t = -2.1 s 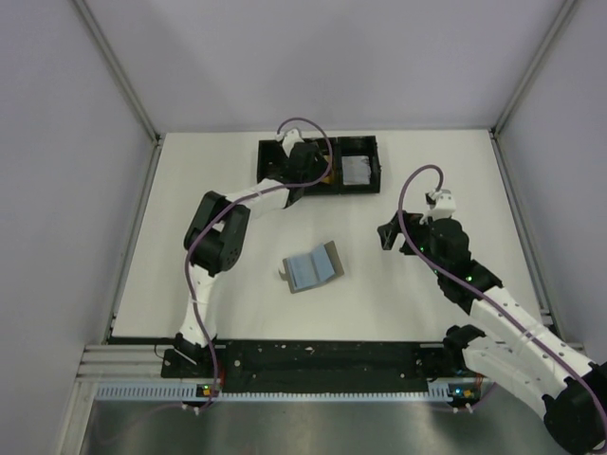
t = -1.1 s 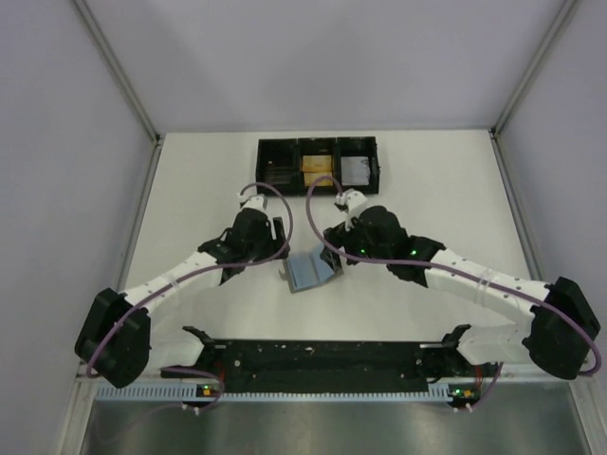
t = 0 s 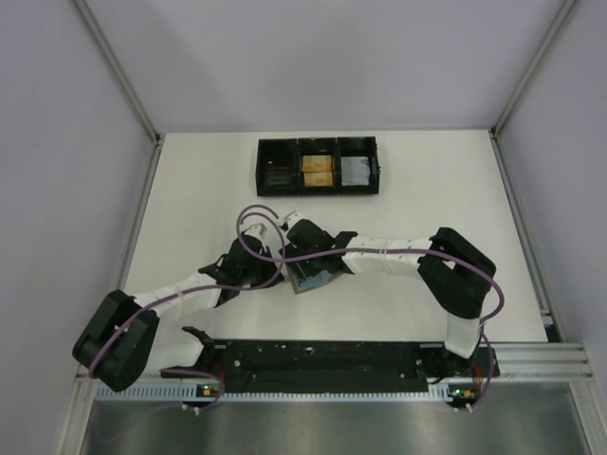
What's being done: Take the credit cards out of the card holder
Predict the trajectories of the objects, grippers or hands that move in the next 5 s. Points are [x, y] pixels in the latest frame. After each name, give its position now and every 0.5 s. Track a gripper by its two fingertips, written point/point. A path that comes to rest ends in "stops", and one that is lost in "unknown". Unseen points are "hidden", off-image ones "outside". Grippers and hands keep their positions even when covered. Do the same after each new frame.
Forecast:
robot's left gripper: [282, 277]/[283, 277] [284, 275]/[284, 275] [283, 277]/[284, 277] [283, 277]/[284, 277] [280, 278]/[280, 278] [279, 277]/[280, 277] [278, 279]/[279, 279] [266, 278]/[280, 277] [284, 242]/[293, 241] [302, 251]/[308, 249] [306, 262]/[312, 259]
robot's right gripper: [296, 274]/[313, 261] [298, 273]/[314, 262] [294, 275]/[312, 263] [296, 274]/[311, 263] [302, 268]/[316, 259] [308, 260]/[324, 251] [319, 252]/[333, 244] [337, 254]/[348, 249] [322, 236]/[329, 233] [320, 258]/[321, 258] [324, 262]/[324, 262]

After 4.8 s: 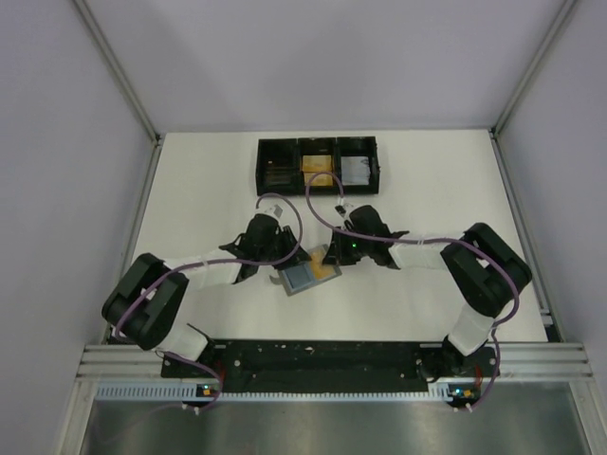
gold credit card: [321, 264] [321, 264] [321, 264] [320, 264] [319, 265] [318, 266] [315, 268] [309, 271] stops
robot's left gripper: [305, 260]/[311, 258] [306, 262]/[311, 259] [307, 262]/[311, 260] [308, 262]/[311, 260] [310, 264]/[313, 262] [312, 270]/[314, 269] [311, 268]/[311, 268] [303, 275]/[303, 275] stops

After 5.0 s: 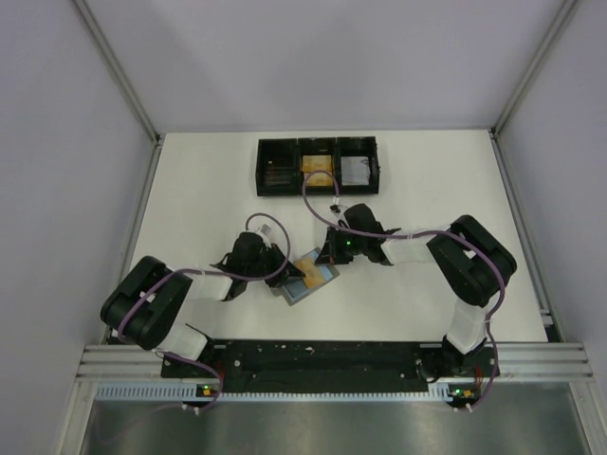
gold credit card: [309, 273] [308, 273] [304, 274] [297, 277] [293, 277] [291, 270] [292, 261] [292, 255] [303, 258] [313, 264] [319, 268]
robot's left gripper: [303, 275]/[305, 275] [303, 276]/[303, 276] [299, 279]/[299, 279] [291, 283]/[291, 283] [287, 282]/[287, 282] [286, 275]/[286, 275] [288, 265]/[288, 265] [288, 261]/[288, 261] [273, 256]/[289, 253] [289, 249]/[304, 259] [305, 262]/[311, 274]
robot's right gripper: [317, 263]/[317, 263] [317, 263]/[317, 263] [318, 262]/[318, 262] [319, 262]/[319, 262] [319, 261]/[327, 261] [309, 261]/[320, 261] [301, 262]/[310, 263] [300, 262]/[300, 262] [310, 261]/[310, 261] [323, 269]/[323, 269] [327, 276]/[327, 276]

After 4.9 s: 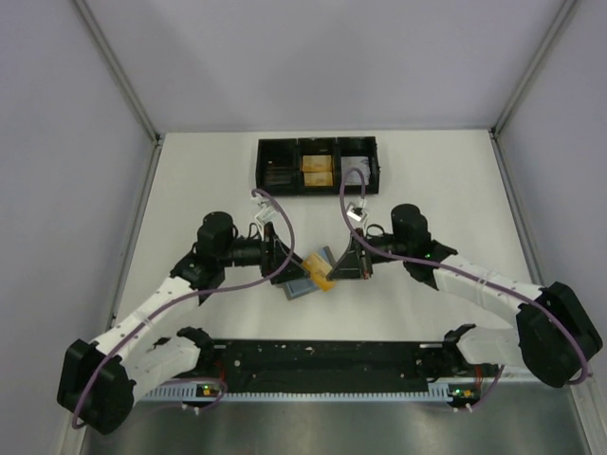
gold credit card: [319, 271] [322, 252] [321, 214] [318, 173] [317, 172] [317, 171] [317, 170] stops
robot's left gripper: [304, 261]/[310, 273] [312, 268]/[312, 268] [312, 215]/[312, 215] [318, 163]/[318, 163] [319, 176]/[320, 176] [307, 177]/[326, 171] [275, 185]/[300, 180] [259, 276]/[278, 272] [271, 288]/[277, 287] [274, 291]/[274, 291] [274, 292]/[274, 292]
robot's right gripper: [327, 276]/[327, 276] [327, 272]/[327, 272] [344, 237]/[367, 230] [368, 231]/[398, 227] [370, 234]/[400, 230] [368, 235]/[398, 232] [352, 252]/[379, 244] [310, 273]/[329, 260] [289, 278]/[305, 263] [292, 283]/[306, 269] [305, 273]/[317, 263]

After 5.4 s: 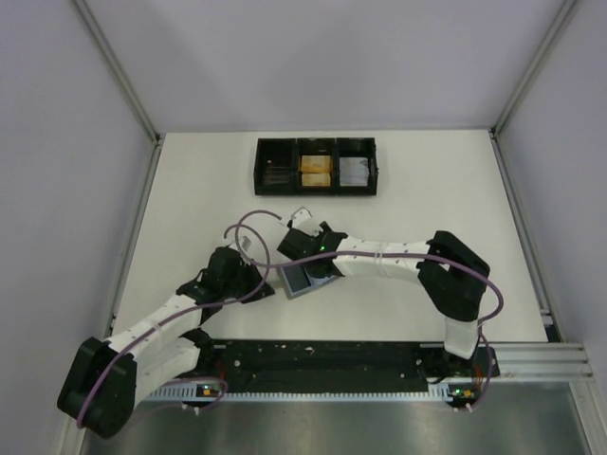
robot's left gripper: [273, 291]/[273, 291] [273, 292]/[273, 292] [266, 280]/[275, 278] [288, 271]/[288, 271] [286, 286]/[286, 286] [290, 286]/[290, 286] [290, 286]/[290, 286] [291, 286]/[291, 286] [291, 286]/[291, 286] [291, 286]/[291, 286] [288, 280]/[292, 279]
robot's right gripper: [326, 256]/[339, 247] [300, 251]/[308, 246] [305, 267]/[310, 265] [303, 267]/[307, 266] [302, 272]/[305, 272] [304, 271]/[305, 271] [309, 273]/[309, 273] [309, 274]/[310, 274] [306, 272]/[307, 272] [313, 268]/[313, 268] [315, 270]/[315, 270]

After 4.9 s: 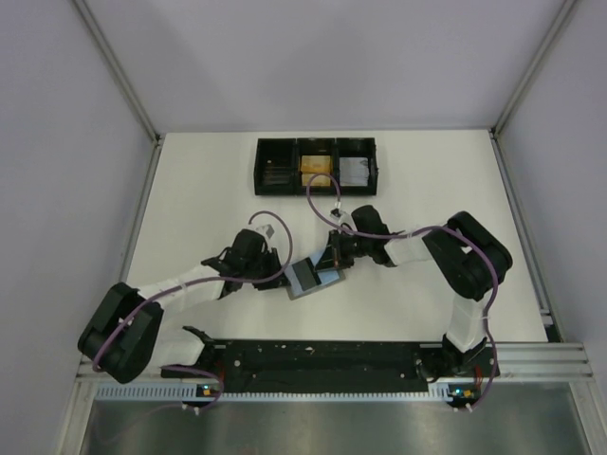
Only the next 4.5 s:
black credit card: [305, 274] [305, 274] [305, 274] [305, 274] [309, 272] [315, 267] [323, 256] [321, 242] [319, 232] [316, 227]
robot's left gripper: [287, 284]/[290, 283] [296, 273]/[296, 273] [297, 278]/[297, 278] [297, 278]/[297, 278] [297, 278]/[297, 278] [297, 278]/[297, 278] [288, 274]/[291, 273] [281, 235]/[303, 227] [291, 230]/[308, 221] [298, 231]/[310, 224]
robot's right gripper: [315, 269]/[315, 269] [314, 270]/[314, 270] [312, 270]/[313, 270] [310, 270]/[311, 271] [310, 271]/[310, 271] [321, 265]/[321, 265] [330, 247]/[330, 247] [323, 243]/[323, 243] [319, 236]/[319, 236] [317, 229]/[317, 229]

